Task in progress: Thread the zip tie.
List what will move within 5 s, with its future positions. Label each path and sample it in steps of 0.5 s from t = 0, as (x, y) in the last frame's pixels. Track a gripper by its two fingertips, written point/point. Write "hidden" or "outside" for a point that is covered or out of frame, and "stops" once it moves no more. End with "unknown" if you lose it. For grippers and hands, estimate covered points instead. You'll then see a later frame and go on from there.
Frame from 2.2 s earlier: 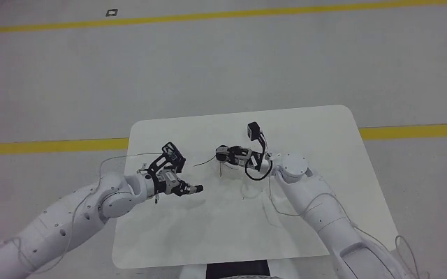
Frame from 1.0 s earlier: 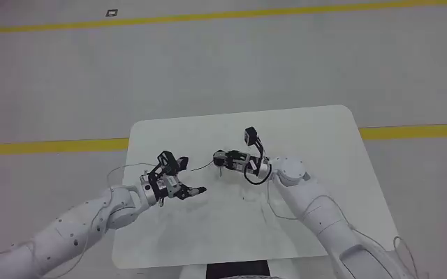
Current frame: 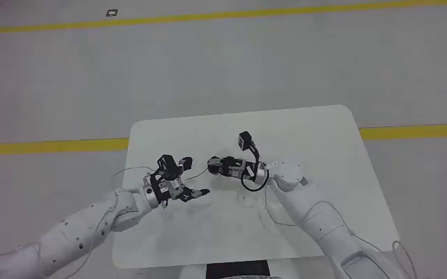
black zip tie: (198, 175) (199, 176) (198, 179) (197, 180) (195, 180) (194, 178) (193, 178) (192, 179) (191, 177) (191, 174) (187, 171)
robot's left gripper: (190, 158)/(209, 193) (194, 159)/(211, 191) (199, 162)/(210, 184) (201, 165)/(209, 181) (201, 166)/(207, 178) (203, 170)/(203, 171) (204, 172)/(204, 173) (200, 174)/(200, 175) (197, 172)/(197, 172) (200, 170)/(200, 170) (194, 165)/(194, 165)
robot's right gripper: (207, 162)/(207, 162) (208, 163)/(208, 164) (207, 165)/(208, 166) (206, 166)/(206, 166) (205, 167)/(205, 167) (205, 167)/(205, 167) (205, 165)/(205, 167) (215, 155)/(217, 171) stops

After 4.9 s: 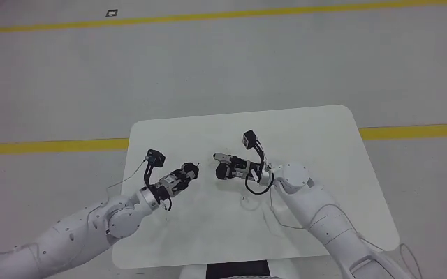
black zip tie: (188, 172) (181, 167) (180, 165) (172, 170) (170, 177) (176, 179) (182, 179) (184, 181) stops
robot's left gripper: (198, 168)/(198, 168) (191, 163)/(192, 163) (192, 164)/(192, 164) (180, 164)/(180, 164) (175, 174)/(174, 174) (192, 181)/(192, 181) stops
robot's right gripper: (215, 155)/(217, 171) (215, 155)/(217, 171) (215, 155)/(217, 171) (215, 155)/(217, 171) (215, 155)/(217, 171) (215, 155)/(217, 171) (198, 175)/(205, 189) (198, 169)/(203, 184) (200, 173)/(204, 187) (196, 177)/(197, 181) (197, 179)/(197, 179)

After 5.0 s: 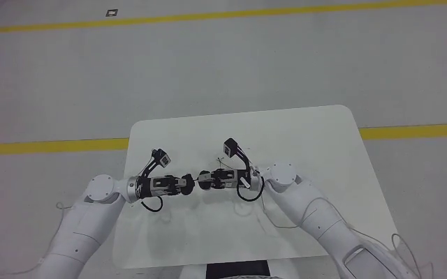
robot's left gripper: (194, 183)/(194, 183) (195, 184)/(194, 182) (195, 189)/(188, 175) (196, 188)/(189, 174) (195, 188)/(187, 173) (198, 188)/(191, 175) (198, 185)/(193, 175) (197, 183)/(191, 173) (198, 181)/(192, 172) stops
robot's right gripper: (197, 179)/(197, 179) (197, 179)/(197, 180) (197, 179)/(197, 180) (200, 177)/(200, 177) (202, 172)/(202, 172) (199, 171)/(199, 171) (197, 175)/(197, 175) (202, 175)/(203, 175) (205, 175)/(205, 175) (203, 176)/(203, 177) (201, 178)/(201, 179)

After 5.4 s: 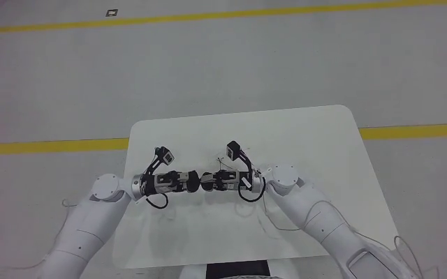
black zip tie: (188, 181) (188, 181) (188, 181) (188, 181) (186, 181) (181, 178) (166, 168) (162, 165) (162, 164) (162, 162) (160, 160)
robot's left gripper: (200, 182)/(196, 174) (200, 182)/(198, 178) (200, 181)/(199, 179) (200, 180)/(200, 180) (199, 181)/(199, 181) (199, 181)/(199, 181) (177, 166)/(177, 165) (174, 162)/(173, 162) (174, 162)/(173, 162) (169, 155)/(169, 155) (169, 154)/(169, 154)
robot's right gripper: (200, 180)/(200, 180) (200, 180)/(200, 180) (201, 181)/(201, 181) (200, 180)/(200, 181) (202, 173)/(203, 181) (214, 161)/(215, 180) (214, 161)/(215, 180) (214, 161)/(215, 180) (214, 161)/(215, 180) (214, 161)/(215, 180) (201, 158)/(211, 173)

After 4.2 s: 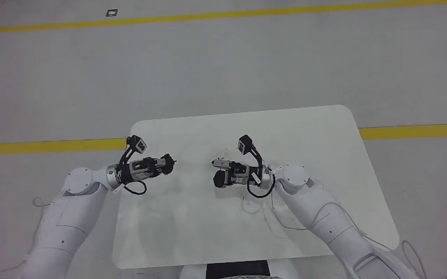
robot's right gripper: (214, 161)/(215, 180) (214, 161)/(215, 180) (196, 157)/(216, 168) (195, 161)/(223, 166) (199, 159)/(230, 159) (198, 160)/(230, 157) (198, 163)/(230, 159) (203, 162)/(228, 158) (214, 164)/(223, 162) (214, 166)/(222, 164) (215, 166)/(220, 165)

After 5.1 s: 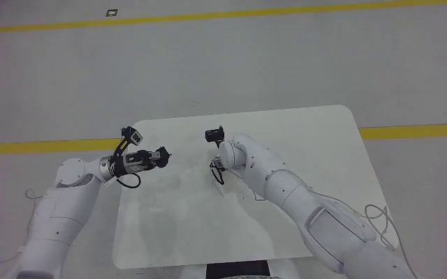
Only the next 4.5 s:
robot's right gripper: (217, 165)/(219, 165) (218, 165)/(218, 165) (213, 165)/(224, 163) (217, 164)/(224, 162) (219, 164)/(223, 163) (220, 165)/(223, 164) (221, 164)/(222, 163) (221, 162)/(221, 162) (216, 155)/(217, 155) (212, 144)/(212, 144)

